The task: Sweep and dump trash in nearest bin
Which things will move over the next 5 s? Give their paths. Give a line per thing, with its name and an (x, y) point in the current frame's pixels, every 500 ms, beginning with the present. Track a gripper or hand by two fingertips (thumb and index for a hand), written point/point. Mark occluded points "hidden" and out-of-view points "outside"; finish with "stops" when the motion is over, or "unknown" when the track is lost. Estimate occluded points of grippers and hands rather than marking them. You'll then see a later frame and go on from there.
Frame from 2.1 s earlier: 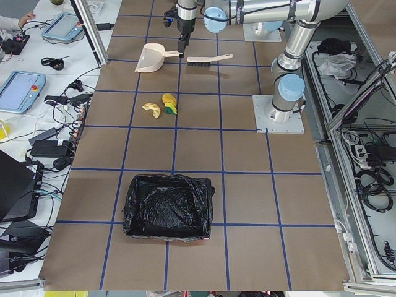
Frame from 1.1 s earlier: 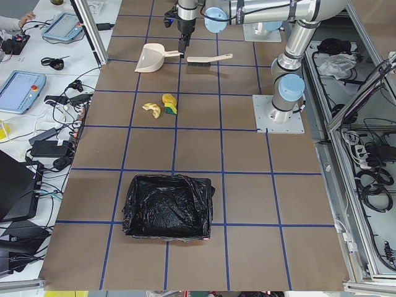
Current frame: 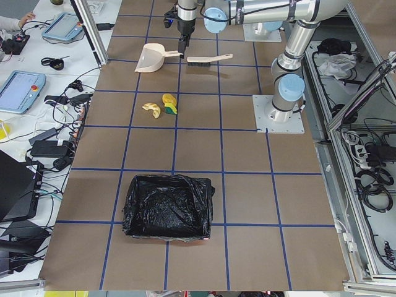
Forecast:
robot's left gripper: (182, 58)/(186, 47) (182, 58)/(186, 47) (180, 60)/(184, 49) (176, 64)/(181, 53) (166, 66)/(170, 54) (159, 65)/(162, 54) (153, 56)/(156, 46) (155, 60)/(158, 50) (163, 56)/(168, 46) (170, 56)/(174, 47) (171, 56)/(174, 47)
robot's right gripper: outside outside outside (214, 14)/(213, 5) (219, 34)/(218, 25) (222, 50)/(221, 41) (224, 60)/(223, 51) (225, 61)/(224, 55) (226, 61)/(225, 56) (226, 59)/(225, 56) (226, 56)/(227, 53)

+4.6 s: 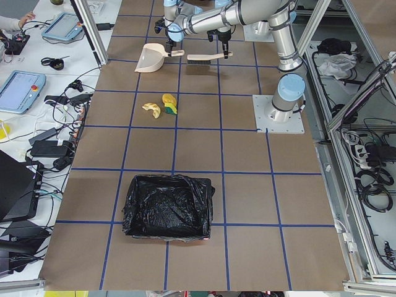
beige dustpan: (154, 58) (154, 58) (154, 58) (153, 58) (149, 58) (143, 65) (140, 75) (140, 86) (141, 97) (146, 110) (151, 122)
beige hand brush: (207, 58) (210, 54) (212, 49) (214, 47) (214, 46) (214, 46) (214, 46) (214, 46) (212, 47) (207, 47) (201, 47)
robot's left gripper: (170, 56)/(175, 47) (171, 57)/(174, 48) (173, 59)/(176, 51) (175, 59)/(176, 55) (170, 59)/(172, 56) (163, 67)/(165, 63) (158, 77)/(162, 74) (155, 89)/(160, 87) (156, 106)/(162, 104) (157, 122)/(164, 121) (152, 142)/(159, 142)
robot's right gripper: (226, 59)/(225, 56) (227, 56)/(227, 53) (230, 54)/(231, 51) (230, 53)/(232, 50) (230, 53)/(232, 50) (230, 52)/(232, 50) (230, 52)/(232, 49) (230, 52)/(231, 49) (230, 52)/(231, 49) (229, 52)/(231, 49) (223, 53)/(225, 50)

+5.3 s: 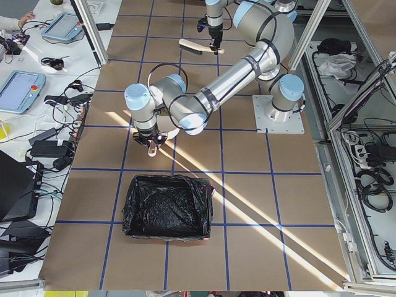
beige hand brush: (199, 48) (188, 59) (178, 70) (172, 79) (170, 86) (168, 93) (167, 100) (166, 107) (167, 109) (169, 93) (172, 78)
robot's right gripper: (215, 55)/(217, 52) (199, 64)/(201, 61) (193, 76)/(195, 73) (188, 90)/(190, 87) (188, 96)/(190, 93) (186, 101)/(187, 98) (186, 103)/(187, 101) (185, 108)/(185, 105) (187, 112)/(186, 109) (186, 99)/(186, 97) (192, 77)/(192, 75)

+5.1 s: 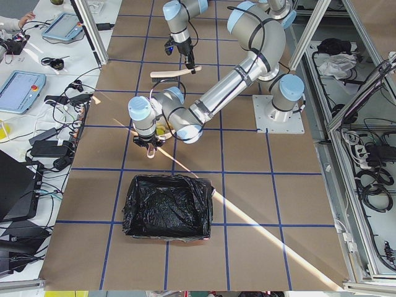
beige dustpan: (153, 129) (154, 132) (155, 134) (155, 143) (153, 173) (151, 204) (149, 235) (152, 242) (152, 233) (146, 221) (135, 202)
beige hand brush: (173, 74) (185, 68) (198, 62) (207, 58) stops
pale croissant piece: hidden hidden hidden (153, 144) (150, 174) (148, 203) (147, 231) hidden hidden hidden (175, 216)
golden bread roll: (161, 127) hidden hidden hidden hidden hidden (160, 238) hidden hidden hidden (194, 211)
yellow-green sponge: (159, 132) hidden hidden hidden hidden hidden (158, 247) hidden hidden hidden (164, 226)
robot's left gripper: (150, 149)/(156, 149) (155, 152)/(162, 151) (162, 156)/(169, 154) (166, 168)/(174, 166) (168, 207)/(177, 204) (169, 255)/(179, 252) (161, 280)/(171, 277) (157, 271)/(168, 271) (161, 250)/(173, 249) (154, 240)/(166, 240) (135, 217)/(146, 218)
robot's right gripper: (194, 73)/(194, 70) (208, 58)/(209, 56) (223, 56)/(223, 53) (226, 57)/(226, 55) (226, 58)/(226, 55) (226, 58)/(226, 56) (226, 59)/(226, 56) (226, 60)/(226, 57) (225, 61)/(225, 55) (218, 57)/(218, 49) (206, 36)/(207, 27)

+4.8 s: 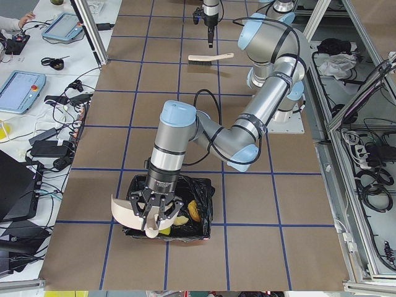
beige dustpan: (142, 213) (122, 177) (113, 140) (105, 102) (107, 77) (121, 69) (131, 64) (138, 60) (145, 56) (149, 56) (151, 56)
person's hand: (32, 19)/(35, 15) (32, 19)/(35, 15) (32, 19)/(35, 15) (32, 19)/(35, 15) (32, 19)/(35, 15) (32, 19)/(35, 15) (34, 17)/(37, 15) (38, 15)/(42, 14) (42, 12)/(46, 14) stops
robot's left gripper: (142, 229)/(153, 230) (123, 198)/(133, 199) (105, 151)/(114, 152) (107, 112)/(115, 112) (126, 84)/(132, 82) (145, 70)/(148, 67) (158, 60)/(159, 56) (161, 47)/(162, 43) (167, 51)/(168, 47) (169, 54)/(170, 50) (173, 52)/(174, 48)
robot's right gripper: (209, 46)/(211, 37) (199, 12)/(201, 4) outside outside stops

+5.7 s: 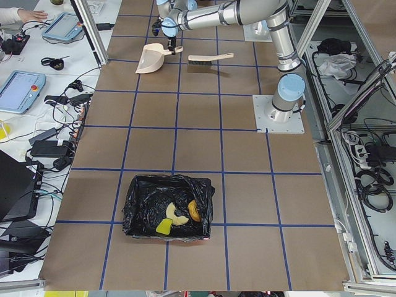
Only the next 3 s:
robot's left gripper: (174, 55)/(175, 51) (173, 56)/(174, 48) (171, 50)/(173, 40) (167, 53)/(169, 43) (176, 59)/(176, 48) (192, 45)/(192, 34) (198, 39)/(199, 27)

